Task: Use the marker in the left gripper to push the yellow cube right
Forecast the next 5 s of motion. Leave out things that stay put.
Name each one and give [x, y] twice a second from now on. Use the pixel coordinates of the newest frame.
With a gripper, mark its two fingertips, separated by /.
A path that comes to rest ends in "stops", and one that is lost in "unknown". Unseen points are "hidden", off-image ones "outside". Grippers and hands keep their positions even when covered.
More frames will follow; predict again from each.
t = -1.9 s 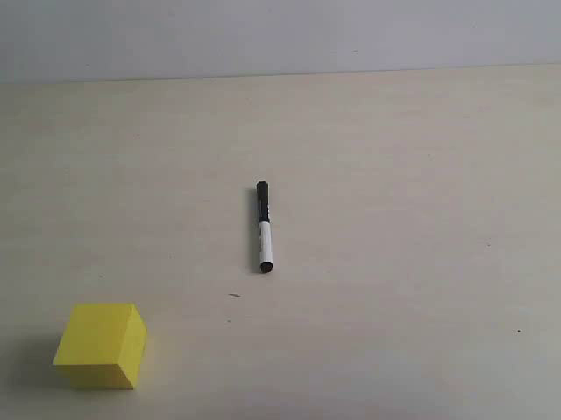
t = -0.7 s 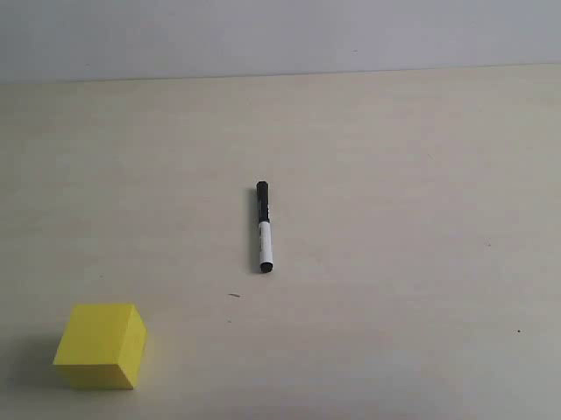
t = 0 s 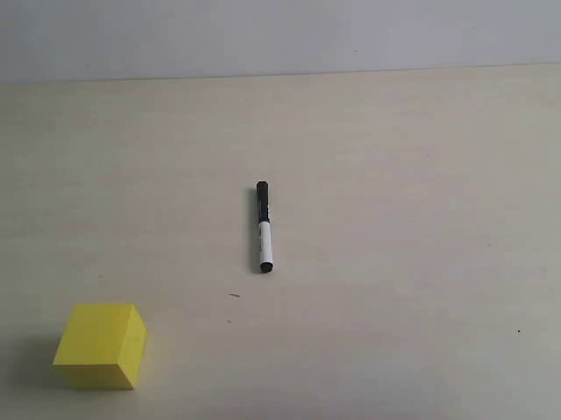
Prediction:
robot's left gripper: outside outside outside [9, 124]/[9, 123] [159, 195]/[160, 195] [228, 210]/[275, 216] [250, 225]/[298, 227] [245, 235]/[291, 236] stops

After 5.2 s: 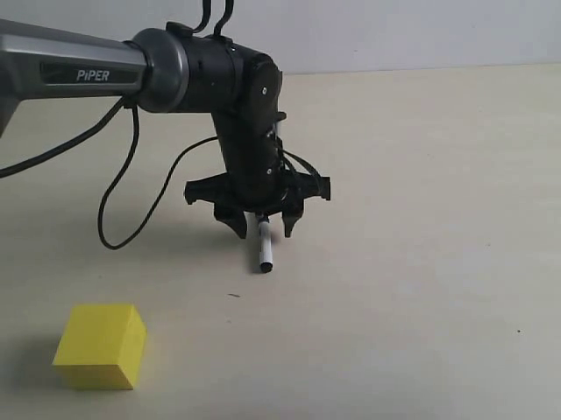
black and white marker: [265, 227] [265, 227] [259, 211] [174, 236] [89, 262] [4, 287] [2, 352] [2, 364] [10, 363] [29, 348] [58, 338]
yellow cube: [101, 346] [101, 346] [101, 346] [101, 346] [101, 346] [101, 346] [101, 346] [102, 346] [121, 343] [172, 331] [207, 325]
robot's left gripper: [248, 235]/[292, 235] [246, 240]/[291, 240] [257, 226]/[273, 227] [68, 198]/[89, 206] outside outside outside outside [8, 360]/[2, 382] [20, 349]/[18, 370] outside

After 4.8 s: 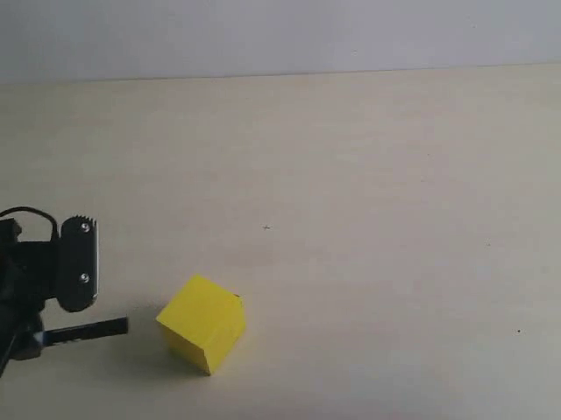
black and white marker: [41, 339] [83, 338] [79, 360] [96, 350] [125, 342] [136, 335] [163, 328] [182, 333] [187, 348] [163, 350] [177, 342]
yellow cube: [202, 324] [213, 327] [220, 329] [230, 330] [247, 330] [258, 330] [280, 326] [296, 326] [308, 327] stops
robot's left gripper: [30, 334]/[27, 355] [51, 324]/[50, 343] [68, 356]/[64, 378] [112, 334]/[111, 355] [125, 343]/[123, 365] [129, 334]/[126, 355] [152, 325]/[150, 346] [168, 338]/[166, 360] [182, 348]/[180, 371] [158, 347]/[155, 369] [176, 335]/[173, 357]

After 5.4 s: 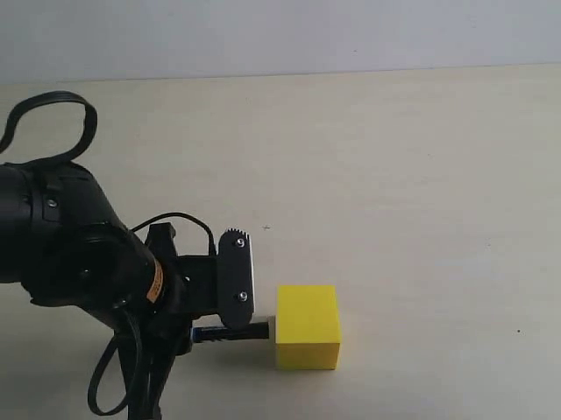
black and white marker: [188, 335] [196, 341] [203, 347] [225, 348] [272, 334] [315, 315] [337, 312] [350, 318] [364, 324] [333, 294] [290, 255]
yellow cube: [308, 327] [322, 326] [337, 325] [356, 321] [386, 319] [419, 321] [443, 321] [460, 322] [477, 323] stops
robot's left gripper: [186, 334]/[184, 355] [171, 343]/[168, 364] [202, 345]/[200, 367] [231, 339]/[232, 360] [220, 337]/[219, 358] [269, 318]/[270, 339] [327, 305]/[330, 327] [293, 319]/[295, 341] [362, 325]/[366, 347] [322, 335]/[325, 356] [277, 262]/[289, 275]

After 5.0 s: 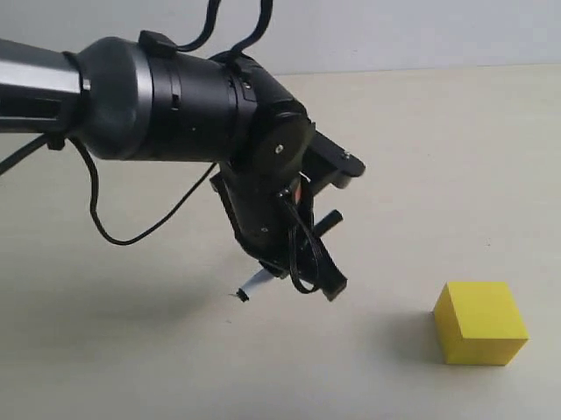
black and white marker: [290, 255] [277, 239] [263, 222] [261, 236] [270, 236] [266, 232] [262, 229] stops
robot's left gripper: [277, 262]/[289, 275] [283, 218]/[300, 222] [255, 223]/[272, 223] [252, 249]/[269, 249] [266, 247]/[282, 247] [256, 239]/[272, 238] [258, 243]/[274, 242] [248, 242]/[288, 240] [265, 196]/[269, 196] [286, 172]/[286, 173] [229, 184]/[230, 184]

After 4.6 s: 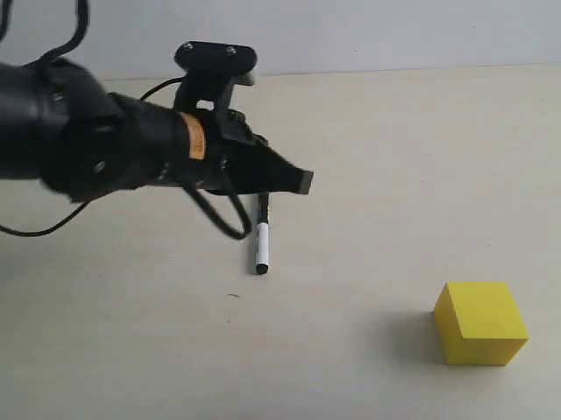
robot's left gripper: [280, 172]/[281, 172] [198, 208]/[199, 209] [139, 249]/[139, 250] [139, 255]/[139, 256] [139, 255]/[139, 256] [82, 222]/[82, 223] outside outside outside outside outside

